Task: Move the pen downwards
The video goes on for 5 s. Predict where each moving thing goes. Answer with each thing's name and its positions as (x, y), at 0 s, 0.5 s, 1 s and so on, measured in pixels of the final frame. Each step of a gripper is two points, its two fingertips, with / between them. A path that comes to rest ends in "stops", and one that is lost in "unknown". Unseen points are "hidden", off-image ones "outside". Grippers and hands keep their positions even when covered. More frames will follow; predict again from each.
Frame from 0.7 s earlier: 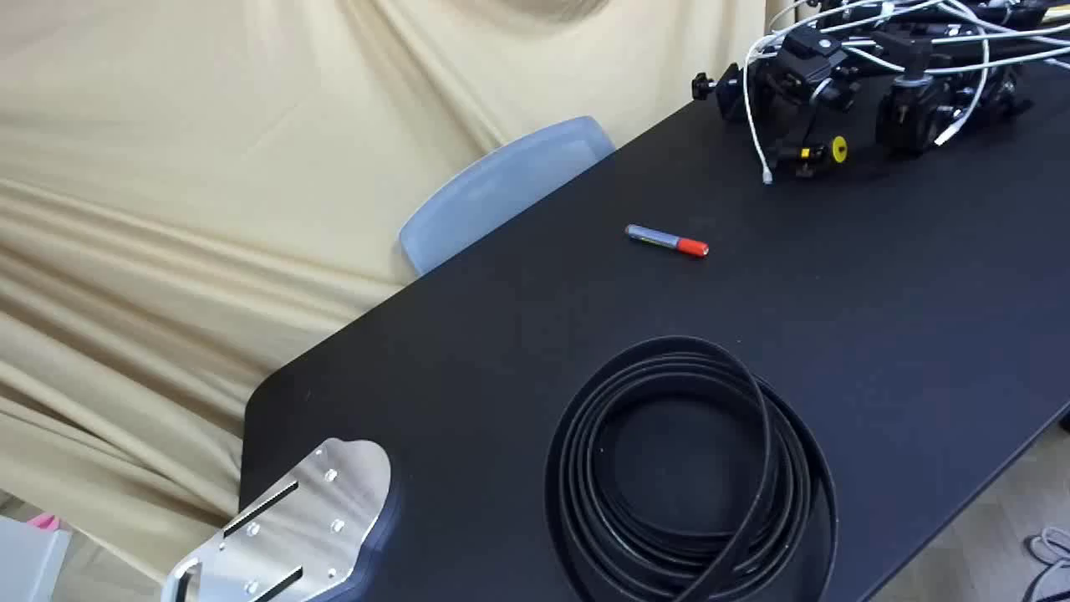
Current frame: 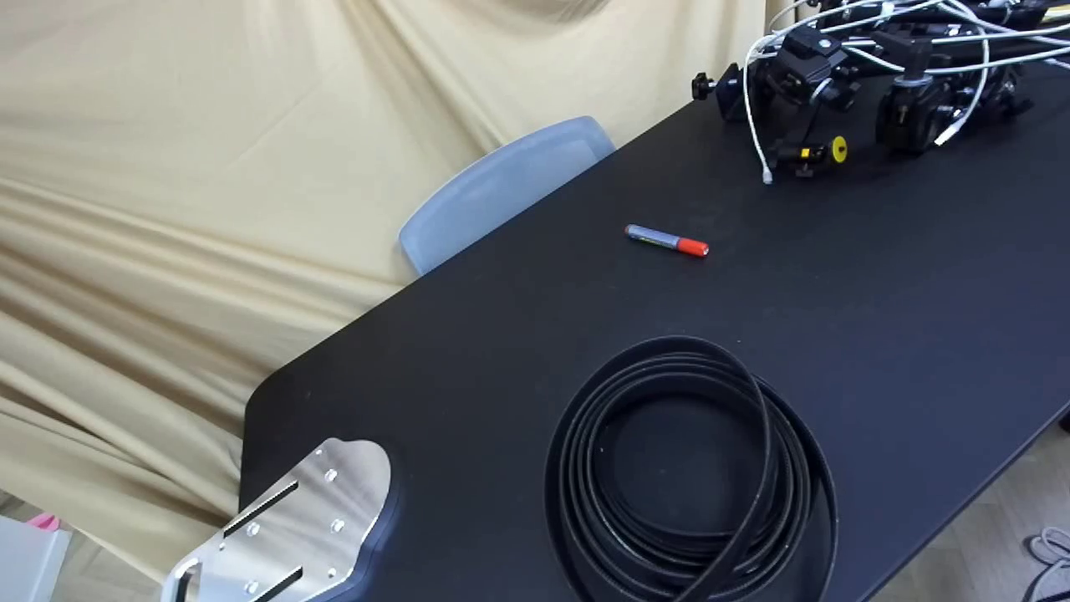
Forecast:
gripper: outside outside outside/(814, 38) (762, 89)/(703, 132) (751, 101)/(695, 144) (759, 134)/(714, 180) (717, 173)/(679, 216) (685, 201)/(650, 240) (674, 220)/(647, 251) (662, 234)/(653, 245) (659, 225)/(651, 233)

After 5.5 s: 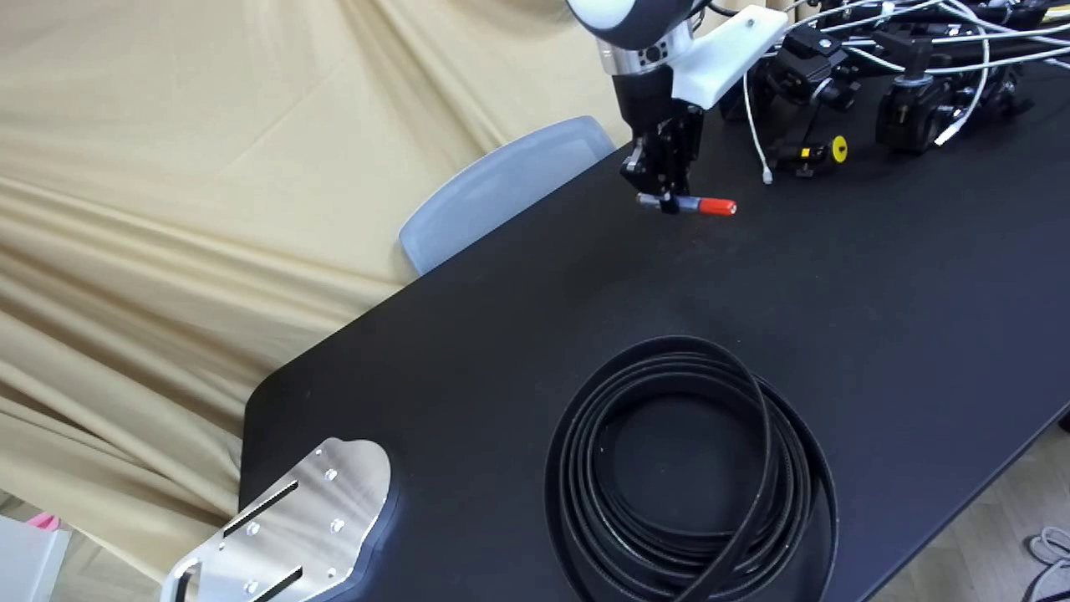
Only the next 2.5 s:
gray pen with red cap: (687, 204) (729, 231) (769, 274) (781, 297) stops
gripper: (680, 199)/(672, 209) (724, 215)/(715, 226) (758, 266)/(749, 278) (769, 287)/(760, 298) (773, 282)/(750, 307) (768, 246)/(723, 292)

